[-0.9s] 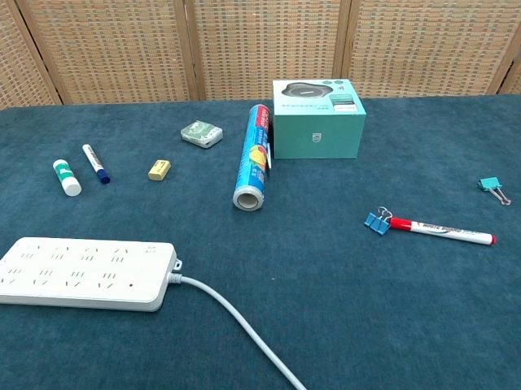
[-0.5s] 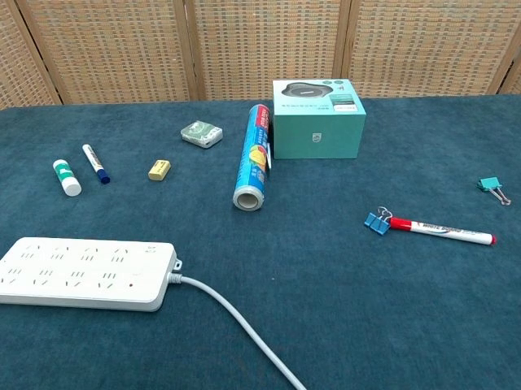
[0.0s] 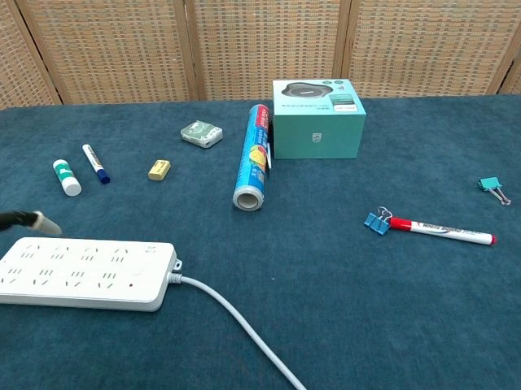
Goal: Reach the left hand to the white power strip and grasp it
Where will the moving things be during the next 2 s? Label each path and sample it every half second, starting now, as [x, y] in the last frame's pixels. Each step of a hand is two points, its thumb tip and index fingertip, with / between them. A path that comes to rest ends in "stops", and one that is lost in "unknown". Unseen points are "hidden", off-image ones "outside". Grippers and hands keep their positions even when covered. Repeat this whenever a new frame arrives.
left robot hand: [0, 248]/[59, 232] [72, 275]/[125, 262] [90, 280]/[138, 269] [0, 150]/[57, 137] outside

